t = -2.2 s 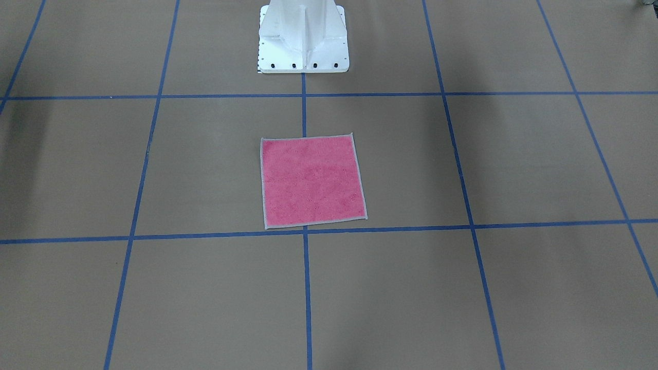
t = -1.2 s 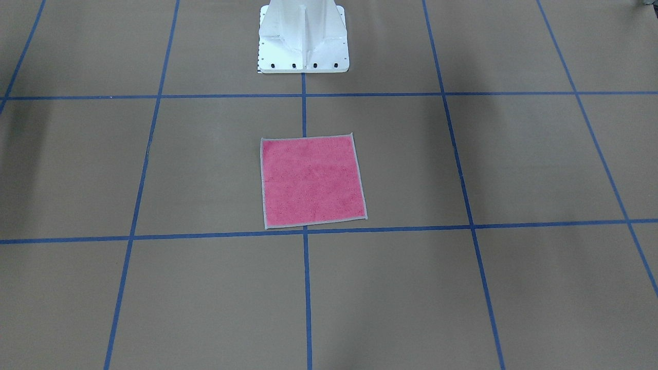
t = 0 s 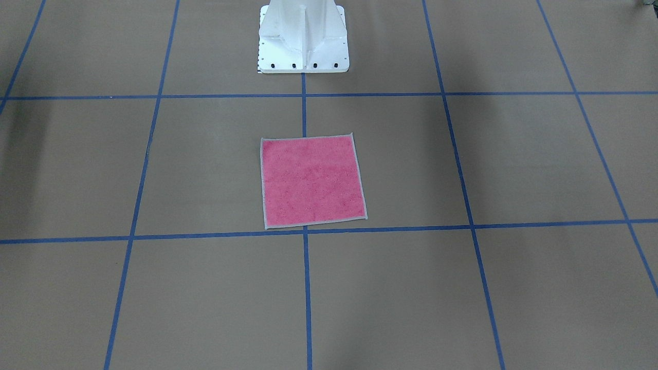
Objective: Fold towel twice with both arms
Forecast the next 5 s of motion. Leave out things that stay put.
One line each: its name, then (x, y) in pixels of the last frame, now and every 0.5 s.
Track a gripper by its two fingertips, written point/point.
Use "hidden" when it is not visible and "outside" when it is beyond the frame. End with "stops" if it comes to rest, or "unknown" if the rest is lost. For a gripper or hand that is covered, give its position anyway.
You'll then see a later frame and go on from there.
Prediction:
robot's left gripper: outside (657, 123)/(626, 122) (563, 123)/(535, 127) (464, 125)/(435, 133) (432, 125)/(403, 132) (423, 128)/(394, 137) (423, 130)/(394, 138) (423, 131)/(394, 139) (423, 131)/(394, 140) (420, 131)/(391, 140) (393, 131)/(366, 141)
robot's right gripper: outside outside outside (62, 161)/(28, 162) (174, 158)/(147, 153) (248, 148)/(222, 138) (273, 141)/(249, 131) (276, 146)/(257, 136) (275, 147)/(257, 138) (268, 145)/(264, 143) (266, 143)/(266, 143)

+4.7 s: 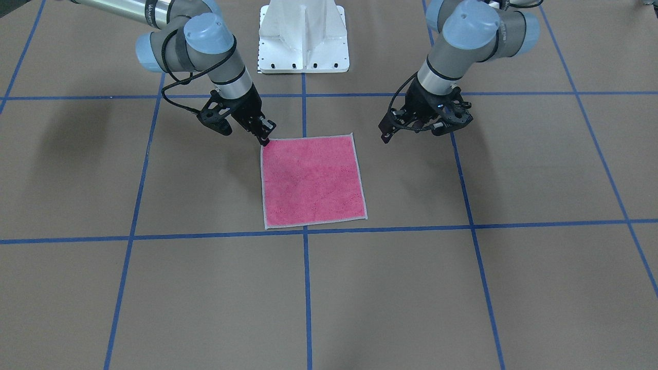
pink and grey towel: (313, 181) (313, 181) (313, 181) (313, 181) (312, 181) (311, 180) (311, 180) (306, 172) (301, 164) (299, 166) (296, 168)
robot's left gripper: (414, 132)/(385, 141) (378, 131)/(352, 141) (355, 136)/(339, 143) (353, 135)/(338, 142) (350, 138)/(343, 141) (346, 139)/(346, 139) (344, 136)/(344, 136) (341, 130)/(341, 130) (339, 126)/(339, 126) (338, 125)/(338, 125) (339, 130)/(339, 130)
robot's right gripper: (266, 144)/(266, 144) (266, 143)/(266, 143) (266, 143)/(266, 143) (266, 144)/(265, 143) (265, 144)/(265, 144) (264, 144)/(264, 144) (263, 142)/(263, 142) (262, 133)/(262, 133) (257, 124)/(257, 123) (258, 117)/(258, 117) (254, 124)/(254, 124)

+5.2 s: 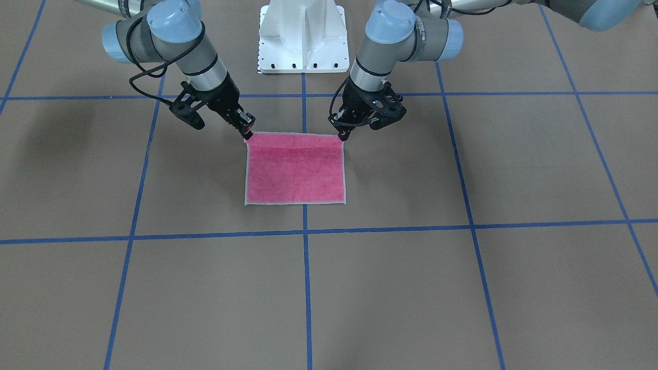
pink and grey towel: (295, 169) (295, 177) (295, 180) (295, 182) stops
robot's left gripper: (341, 140)/(341, 140) (339, 164)/(339, 164) (344, 178)/(344, 178) (346, 184)/(346, 184) (344, 189)/(344, 189) (345, 191)/(345, 191) (357, 187)/(340, 197) (362, 182)/(336, 197) stops
robot's right gripper: (249, 137)/(249, 137) (245, 157)/(245, 157) (250, 176)/(250, 176) (246, 183)/(246, 183) (249, 185)/(249, 185) (250, 191)/(249, 190) (255, 198)/(240, 185) (256, 190)/(234, 171) (256, 170)/(241, 157) stops

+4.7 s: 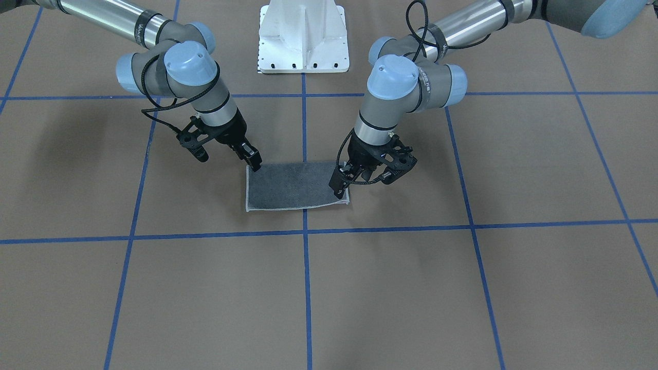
pink and grey towel: (297, 186) (297, 186) (297, 186) (296, 180) (294, 168) (294, 156) (296, 145) (298, 134) (299, 131) stops
robot's left gripper: (363, 181)/(338, 197) (363, 181)/(338, 197) (363, 180)/(337, 196) (361, 178)/(336, 193) (363, 170)/(337, 185) (364, 167)/(338, 181) (363, 166)/(337, 180) (362, 166)/(337, 180) (363, 165)/(338, 179) (363, 163)/(338, 177) (365, 147)/(339, 155)
robot's right gripper: (257, 169)/(245, 158) (256, 170)/(246, 161) (251, 166)/(251, 165) (253, 161)/(252, 161) (261, 135)/(261, 135) (274, 111)/(274, 110) (286, 96)/(285, 96) (292, 88)/(292, 88) (297, 82)/(297, 82) (301, 85)/(293, 80) (289, 118)/(268, 102)

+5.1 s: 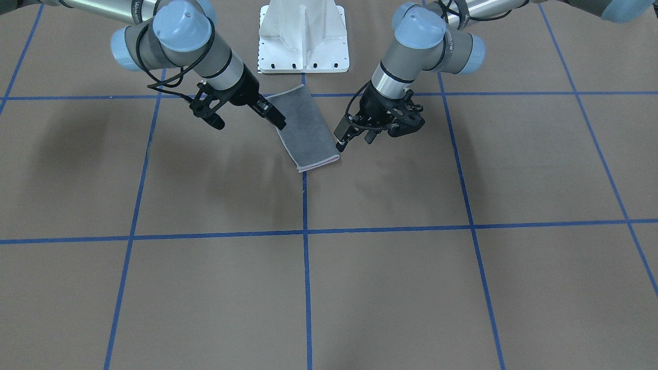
pink and grey towel: (302, 128) (302, 128) (302, 128) (302, 128) (302, 128) (302, 128) (302, 128) (303, 139) (303, 150) (303, 154) (303, 158)
robot's left gripper: (365, 144)/(339, 151) (354, 137)/(326, 137) (346, 141)/(323, 139) (345, 146)/(326, 144) (343, 152)/(329, 151) (339, 157)/(327, 156) (333, 158)/(332, 158) (331, 164)/(331, 164) (317, 184)/(317, 184) (318, 206)/(306, 207) (330, 196)/(297, 196)
robot's right gripper: (283, 127)/(260, 110) (256, 152)/(232, 137) (250, 158)/(226, 143) (247, 159)/(223, 143) (245, 161)/(221, 144) (244, 161)/(221, 145) stops

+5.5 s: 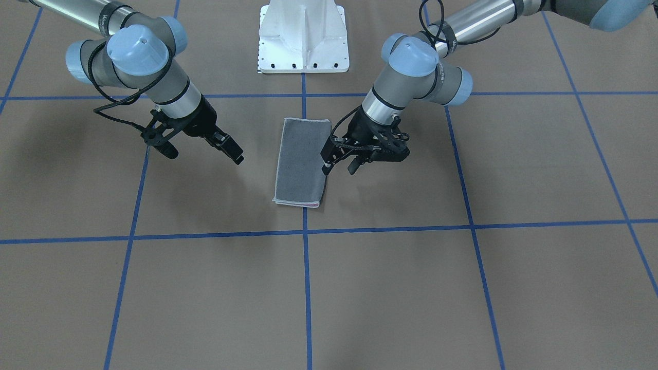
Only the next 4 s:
robot's left gripper: (349, 174)/(322, 174) (350, 146)/(335, 146) (341, 133)/(329, 134) (336, 124)/(324, 125) (333, 123)/(322, 123) (333, 125)/(322, 125) (330, 125)/(323, 126) (326, 125)/(321, 125) (322, 125)/(321, 125)
robot's right gripper: (240, 161)/(217, 145) (243, 161)/(219, 144) (234, 167)/(211, 150) (224, 172)/(200, 155) stops

